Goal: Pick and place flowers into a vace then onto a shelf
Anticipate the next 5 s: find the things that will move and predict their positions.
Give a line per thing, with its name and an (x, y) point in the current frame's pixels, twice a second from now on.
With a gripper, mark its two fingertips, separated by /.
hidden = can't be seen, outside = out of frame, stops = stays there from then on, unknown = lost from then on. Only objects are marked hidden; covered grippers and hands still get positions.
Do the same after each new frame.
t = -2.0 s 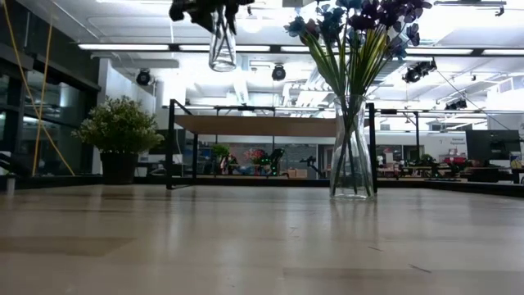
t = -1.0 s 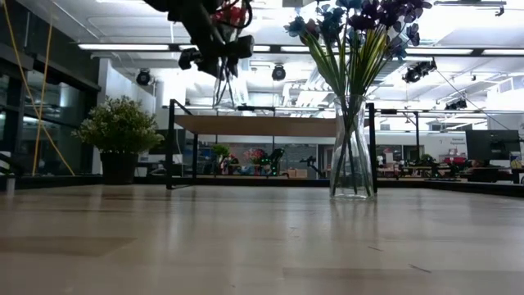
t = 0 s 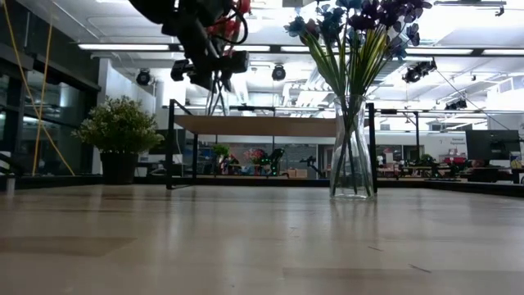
robot's left gripper: (220, 92)/(235, 90) (220, 96)/(238, 94) (219, 96)/(239, 95) (216, 93)/(236, 92) (216, 93)/(236, 92) (212, 94)/(239, 94) (206, 90)/(235, 90) (208, 89)/(237, 88) (204, 78)/(234, 79) (205, 35)/(232, 18) outside

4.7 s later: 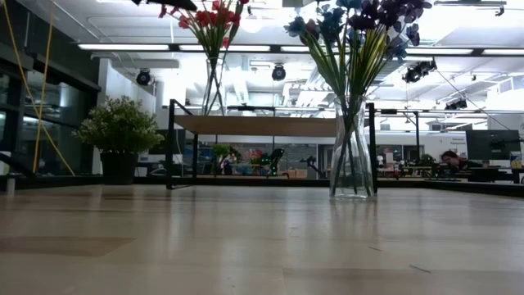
robot's left gripper: (204, 17)/outside outside outside outside outside stops
robot's right gripper: outside outside outside outside outside (497, 16)/(477, 36) (498, 27)/(477, 49) (481, 32)/(460, 56) (461, 60)/(444, 83) (436, 64)/(424, 84) (438, 61)/(426, 84)

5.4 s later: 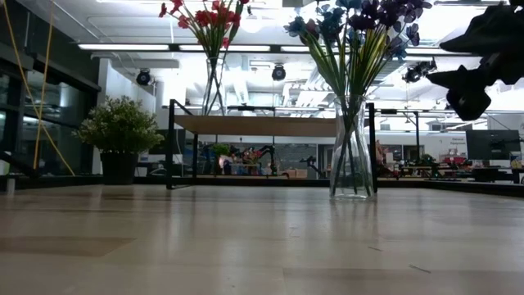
robot's right gripper: (443, 51)/(429, 77) (446, 58)/(430, 81) (424, 112)/(416, 126) (414, 127)/(411, 141) (405, 100)/(400, 117) (386, 121)/(383, 132) (374, 117)/(370, 129) (372, 126)/(368, 138) (373, 122)/(367, 141) (363, 113)/(357, 131) (354, 129)/(352, 143)

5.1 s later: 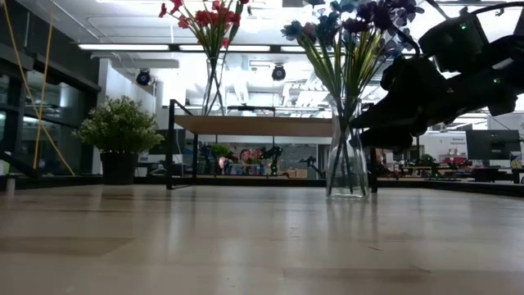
clear glass vase: (347, 148) (346, 149) (344, 149) (343, 149) (342, 149) (341, 149) (340, 149) (338, 137) (330, 100) (322, 53) (322, 49)
blue and purple flower bouquet: (350, 75) (349, 75) (347, 76) (345, 77) (343, 77) (343, 78) (339, 82) (341, 71) (335, 41) (323, 6) (320, 8)
robot's right gripper: (352, 126)/(350, 140) (348, 128)/(346, 142) (347, 133)/(346, 146) (346, 133)/(345, 146) (332, 132)/(333, 143) (331, 133)/(333, 143) (331, 133)/(332, 140) (330, 127)/(331, 135) (325, 79)/(324, 90) (318, 29)/(318, 38) (321, 30)/(324, 36)

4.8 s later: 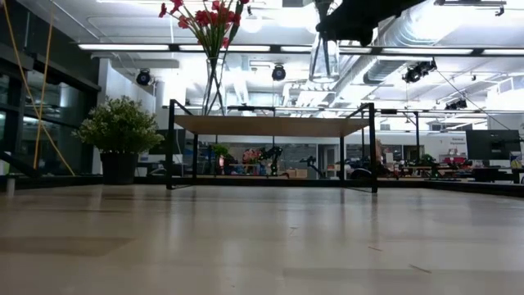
clear glass vase: (324, 43) (318, 59) (311, 75) (307, 87) stops
blue and purple flower bouquet: (323, 2) (316, 16) (308, 30) (303, 40) (303, 45) stops
robot's right gripper: (319, 27)/(321, 34) (314, 44)/(318, 48) (302, 69)/(305, 73) (301, 71)/(306, 74) (300, 79)/(304, 82) (300, 80)/(305, 83) (301, 85)/(309, 89) (302, 85)/(310, 89) (309, 74)/(317, 78) (315, 60)/(323, 66) (327, 36)/(334, 44)

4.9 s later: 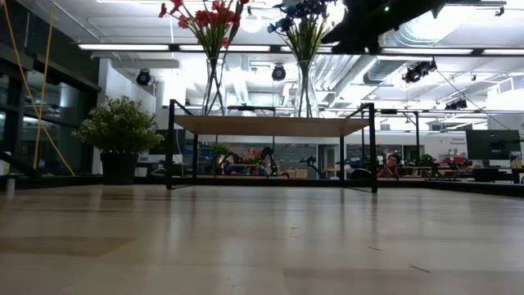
robot's left gripper: outside outside outside outside (179, 5)/outside (163, 33)/outside (155, 41)/outside (156, 57)/(142, 14) (170, 72)/(161, 36) (168, 55)/(157, 18) (161, 60)/(156, 24)
robot's right gripper: (323, 41)/(331, 48) (343, 23)/(350, 33) outside/(376, 13) outside outside outside (459, 1)/(450, 25) (453, 17)/(447, 38) (453, 20)/(447, 41) (424, 35)/(417, 57) (411, 53)/(404, 75)

